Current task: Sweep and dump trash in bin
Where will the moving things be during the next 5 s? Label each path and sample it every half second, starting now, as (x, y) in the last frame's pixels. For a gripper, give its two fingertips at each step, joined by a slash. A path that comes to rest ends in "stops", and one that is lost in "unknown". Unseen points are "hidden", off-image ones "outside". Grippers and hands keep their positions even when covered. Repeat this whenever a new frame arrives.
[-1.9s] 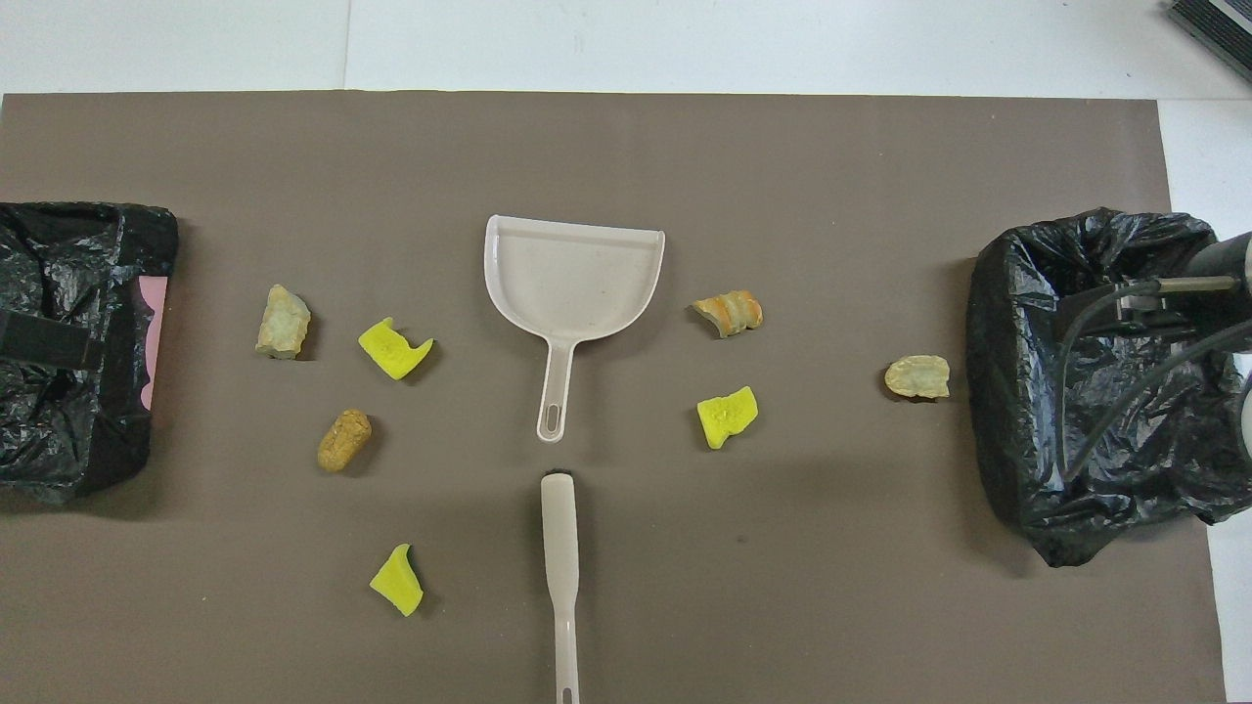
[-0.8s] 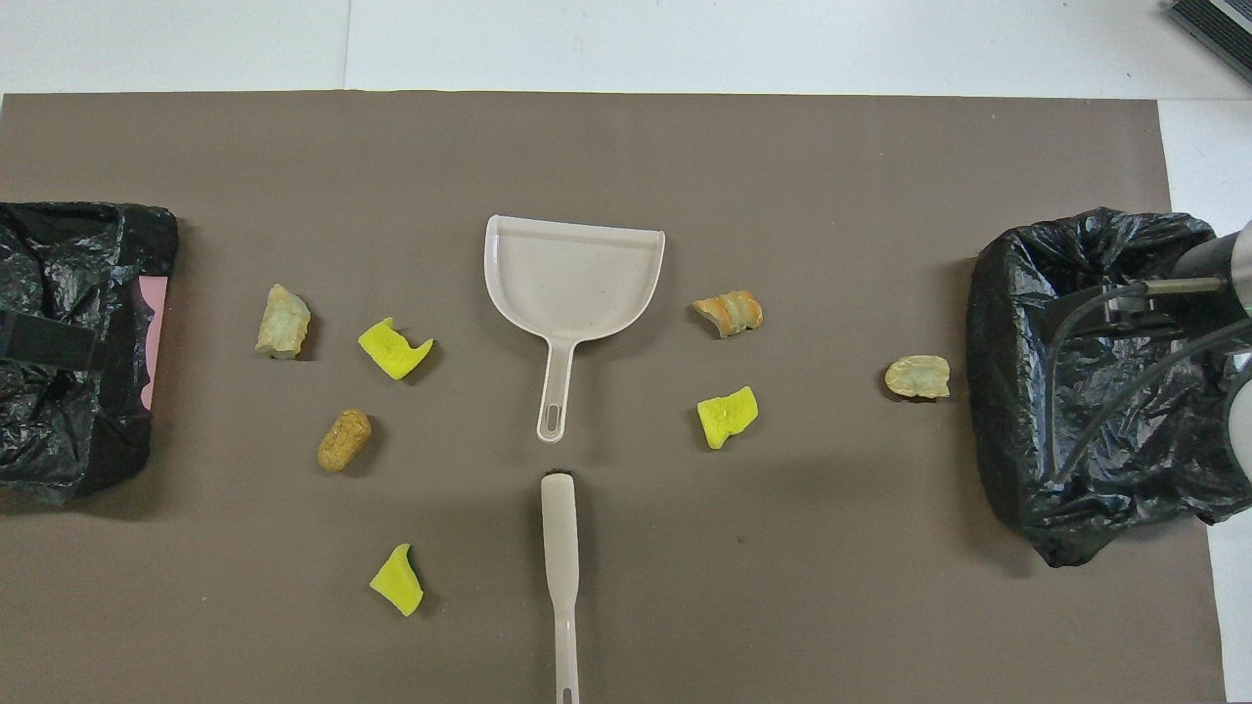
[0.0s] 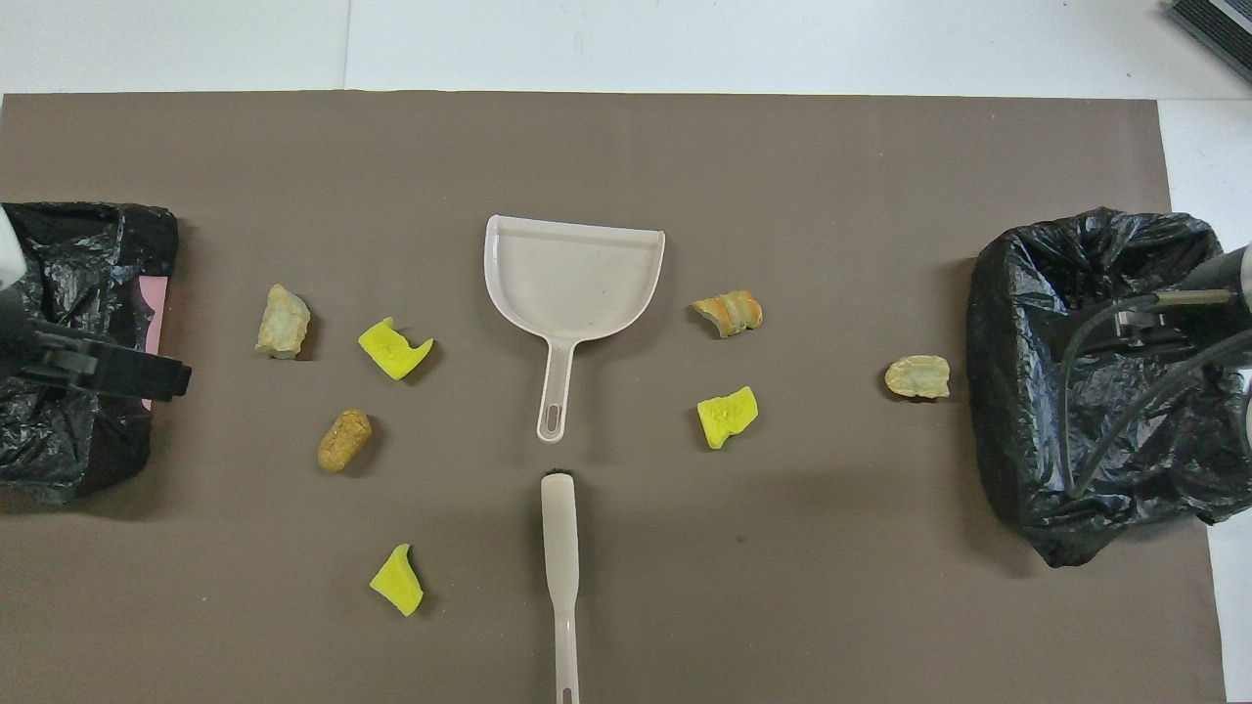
beige dustpan: (571, 297) (571, 297) (571, 297) (571, 297) (571, 297) (571, 297) (571, 296) (577, 282) (576, 266) (571, 282) (579, 372)
beige hand brush: (561, 583) (561, 583) (561, 583) (561, 583) (561, 583) (561, 583) (565, 585) (558, 585) (492, 534) (372, 447) (240, 370)
robot's left gripper: (184, 382)/(70, 356) (354, 457)/(251, 430) (473, 522)/(381, 500) (544, 588)/(459, 568) (593, 658)/(516, 639) (596, 661)/(524, 647) (570, 654)/(548, 651) (565, 655)/(543, 653) (518, 612)/(495, 611) (379, 511)/(354, 512) (237, 434)/(213, 434)
robot's right gripper: (1160, 352)/(1057, 351) (1141, 358)/(1039, 359) (977, 330)/(883, 330) (805, 337)/(720, 330) (691, 343)/(612, 333) (602, 366)/(529, 355) (574, 377)/(536, 373) (576, 367)/(552, 365) (612, 334)/(587, 339) (648, 342)/(629, 358) (672, 392)/(662, 415)

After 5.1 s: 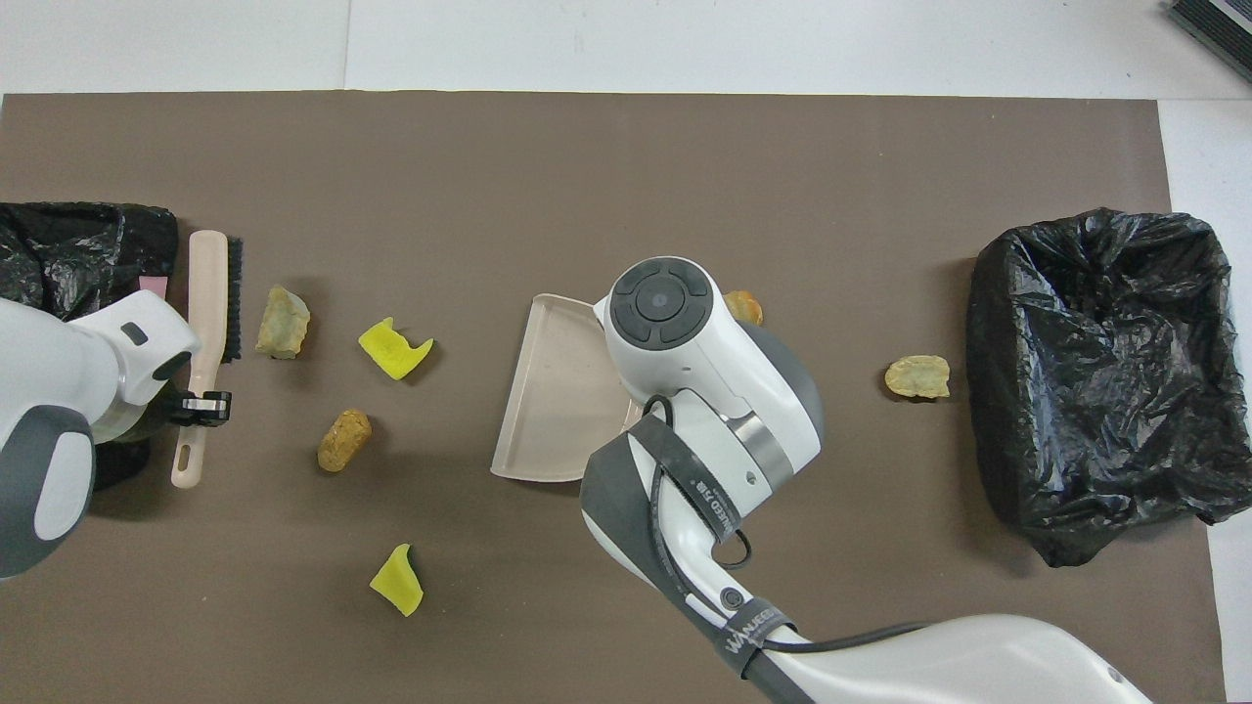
beige dustpan: (581, 399) (592, 426) (579, 434) (573, 438) (573, 438) (573, 438) (579, 439) (590, 444) (602, 450) (597, 455) (592, 456)
beige hand brush: (203, 348) (186, 323) (260, 360) (343, 399) (399, 429) (439, 453) (361, 448) (298, 454) (307, 484) (402, 494) (485, 510)
pale bread chunk: (284, 323) (284, 323) (309, 332) (388, 368) (458, 406) (520, 437) (552, 450) (563, 455) (573, 460) (569, 464) (564, 465)
yellow sponge scrap: (395, 350) (395, 350) (402, 352) (446, 370) (511, 410) (569, 450) (595, 458) hidden hidden hidden hidden
brown nugget: (344, 440) (344, 440) (344, 440) (350, 442) hidden hidden (354, 444) (356, 443) (359, 442) (438, 421) hidden
robot's left gripper: (208, 414)/(183, 414) (184, 384)/(160, 383) (245, 421)/(223, 416) (327, 458)/(307, 452) (413, 502)/(394, 495) (450, 526)/(429, 521) (376, 511)/(353, 514) (289, 505)/(266, 510) (306, 546)/(283, 551) (421, 547)/(400, 550) (515, 569)/(495, 571)
robot's right gripper: (681, 399)/(676, 423) (679, 402)/(681, 427) (661, 413)/(663, 437) (662, 414)/(664, 439) (666, 415)/(667, 439) (670, 414)/(671, 438) (672, 414)/(673, 438) (695, 415)/(697, 440) (695, 420)/(697, 445) (686, 431)/(688, 456) (681, 436)/(683, 461)

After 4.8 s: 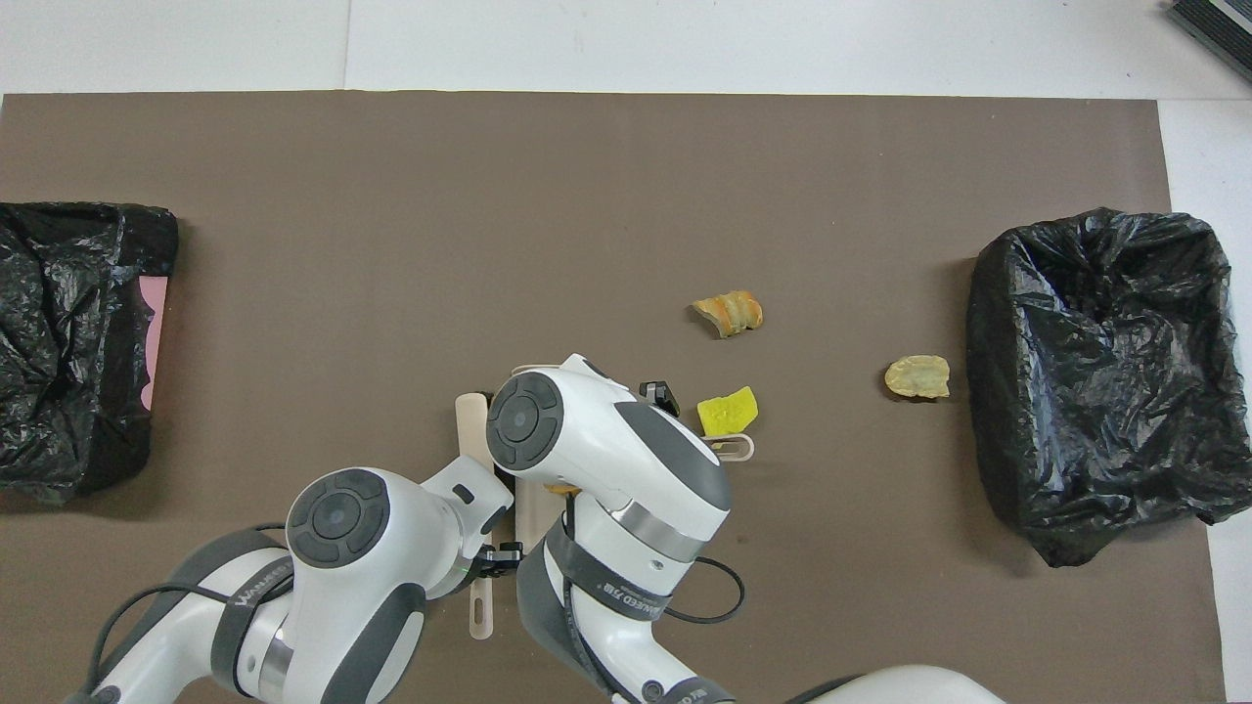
beige dustpan: (593, 456) (589, 456) (581, 456) (564, 463) (562, 469) (570, 478) (566, 487) (561, 482) (558, 476) (558, 454) (562, 433)
beige hand brush: (477, 506) (502, 518) (436, 568) (390, 619) (374, 635) (389, 613) (424, 553) (475, 519) (513, 502) (484, 512) (462, 518)
pale bread chunk: (565, 465) (562, 465) (556, 467) (541, 477) (538, 484) (547, 492) (540, 502) hidden hidden hidden (559, 469)
yellow sponge scrap: hidden hidden hidden hidden hidden hidden hidden hidden (551, 515) (564, 491) (576, 469)
brown nugget: hidden hidden hidden hidden (501, 424) hidden hidden hidden hidden hidden (568, 412)
yellow sponge scrap: hidden hidden hidden hidden (397, 580) (402, 570) (432, 514) hidden hidden hidden (515, 430)
robot's left gripper: (491, 564)/(471, 566) (525, 570)/(504, 574) (466, 619)/(443, 627) (427, 677)/(405, 692) (427, 690)/outside (436, 672)/(418, 689) (471, 599)/(455, 615) (514, 549)/(496, 560) (538, 562)/(518, 569) (507, 585)/(485, 590) (488, 576)/(466, 583)
robot's right gripper: (681, 436)/(683, 461) (678, 436)/(679, 461) (671, 433)/(673, 458) (648, 433)/(652, 457) (649, 437)/(653, 461) (656, 443)/(661, 467) (649, 450)/(654, 474) (648, 453)/(652, 477) (645, 458)/(646, 482) (647, 443)/(645, 467) (657, 432)/(654, 456)

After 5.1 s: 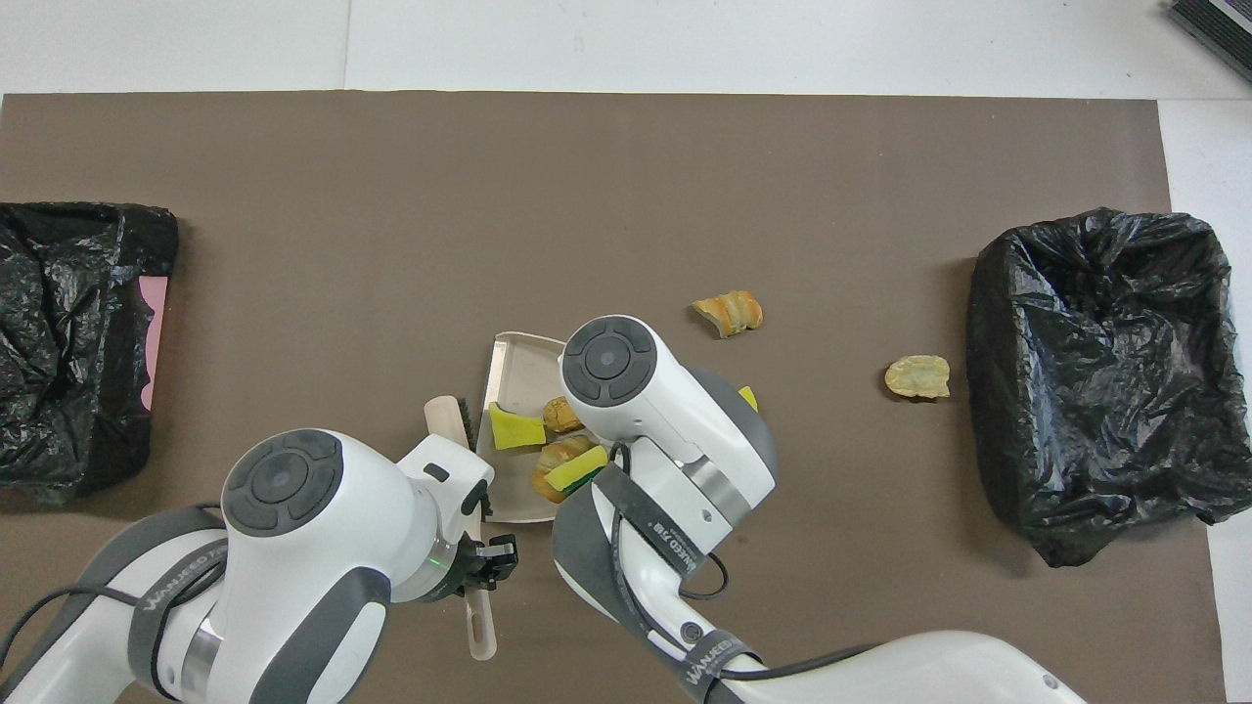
beige dustpan: (563, 430) (596, 396) (697, 362) (817, 327) (975, 307) (1139, 307) (1196, 343) (1214, 375) (1233, 385) (1194, 378) (1062, 367)
beige hand brush: (462, 518) (466, 541) (510, 588) (532, 611) stops
pale bread chunk: (560, 467) (607, 429) (710, 397) (830, 365) (986, 348) (1158, 350) (1216, 385) (1131, 434) (1101, 426) hidden hidden
yellow sponge scrap: (577, 467) (627, 427) (739, 391) (865, 360) (1026, 346) (1200, 355) hidden (1148, 485) (1136, 469) (1131, 462) hidden
brown nugget: (569, 411) (613, 369) (712, 332) (833, 299) (993, 281) (1173, 275) (1223, 307) (1087, 324) (1056, 332) stops
yellow sponge scrap: (516, 428) (558, 394) (659, 360) (780, 325) (936, 305) (1104, 303) (1158, 341) (1088, 402) (1067, 401) stops
robot's left gripper: (488, 577)/(465, 583) (485, 602)/(462, 606) (527, 650)/(505, 654) (554, 682)/(533, 686) (571, 675)/(513, 683) (549, 549)/(471, 556) (423, 420)/(337, 419) (283, 356)/(181, 347) (141, 367)/(23, 346) stops
robot's right gripper: (659, 431)/(656, 454) (707, 380)/(708, 404) (805, 338)/(809, 362) (930, 299)/(937, 324) (1100, 286)/(1106, 312) outside outside outside outside outside (1220, 349)/(1221, 380)

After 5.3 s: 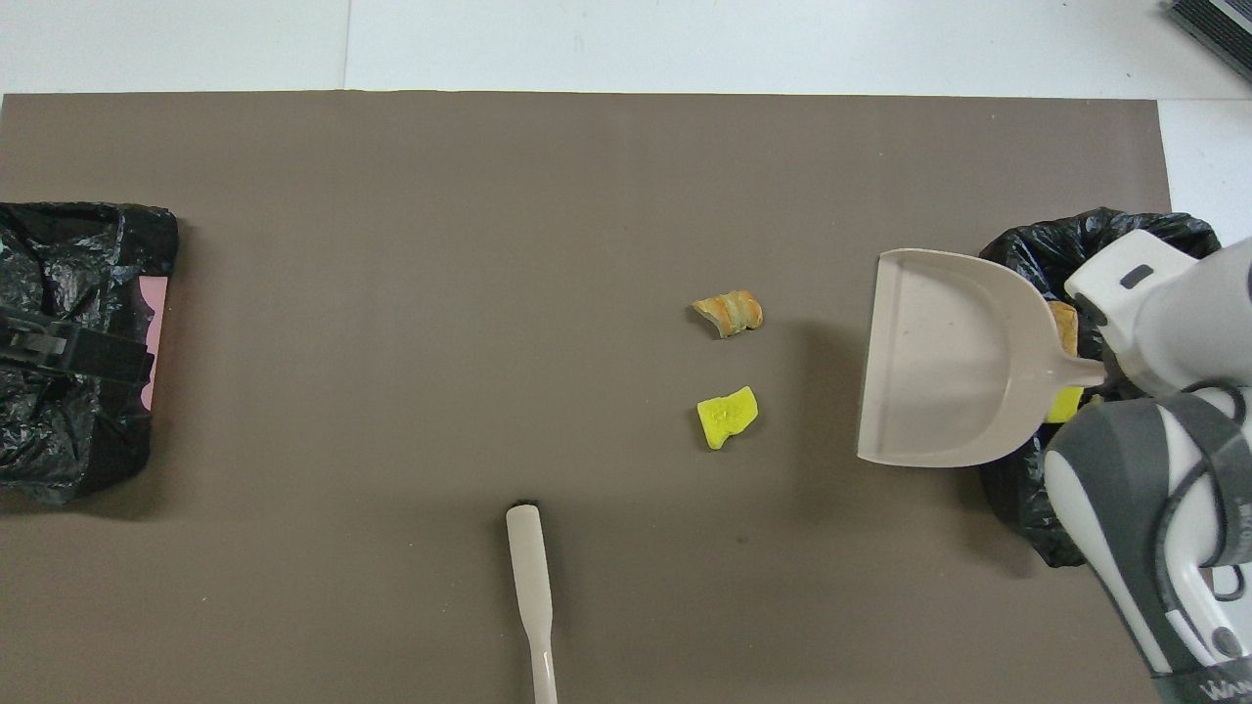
beige dustpan: (964, 362) (818, 341) (705, 331) (616, 330) (575, 304) stops
robot's left gripper: (137, 366)/(18, 345) (137, 366)/(18, 345) (137, 366)/(18, 345) (137, 366)/(18, 345) (137, 366)/(18, 345) (136, 366)/(18, 345) (136, 366)/(18, 345) (154, 370)/(36, 346) (298, 363)/(193, 329) (490, 372)/(402, 354) (588, 393)/(510, 381)
robot's right gripper: (1096, 359)/(1094, 388) (931, 387)/(919, 410) (779, 416)/(758, 431) (646, 424)/(621, 429) (589, 388)/(565, 388) (605, 404)/(534, 405) (586, 520)/(506, 536) (574, 652)/(495, 665) outside (558, 695)/(527, 701) (565, 681)/(543, 684)

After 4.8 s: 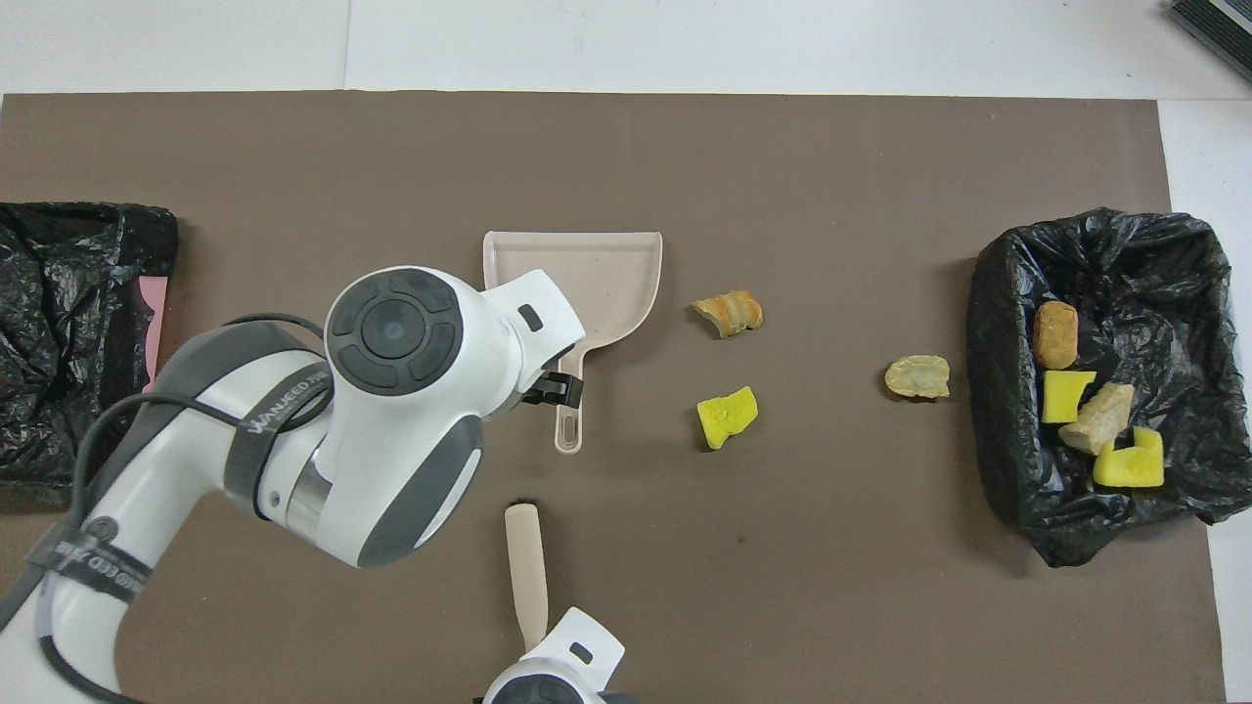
beige dustpan: (571, 309) (571, 309) (571, 309) (577, 300) (581, 294) (551, 333) (538, 380) (551, 410) stops
beige hand brush: (532, 608) (603, 582) (712, 536) (829, 467) (942, 425) (927, 417) (865, 412) (782, 407) (657, 452) (623, 445) (699, 357)
striped croissant piece: (730, 313) (730, 313) (730, 313) (730, 313) (730, 313) (730, 313) (730, 313) (726, 313) (635, 318) stops
yellow sponge scrap: (726, 415) (726, 415) (726, 415) (726, 415) (726, 415) (726, 415) (726, 415) (726, 415) (635, 463) (595, 476) (599, 450)
pale oval bread piece: (917, 377) (917, 377) (917, 377) (917, 377) (917, 377) (911, 375) (858, 371) (775, 368) (648, 409) (552, 434) (537, 431)
robot's left gripper: (550, 389)/(468, 374) (593, 387)/(519, 379) (586, 398)/(524, 392) (574, 398)/(550, 396) (546, 396)/(523, 386) (449, 415)/(430, 396) (423, 442)/(413, 419) (437, 464)/(429, 440) stops
robot's right gripper: (553, 693)/(532, 697) (605, 669)/(584, 670) (719, 624)/(695, 622) (835, 542)/(811, 539) (958, 499)/(934, 495) (948, 488)/(926, 485) (874, 477)/(853, 476) (799, 473)/(778, 474) (687, 522)/(668, 528) (650, 527)/(630, 535) (756, 419)/(737, 428)

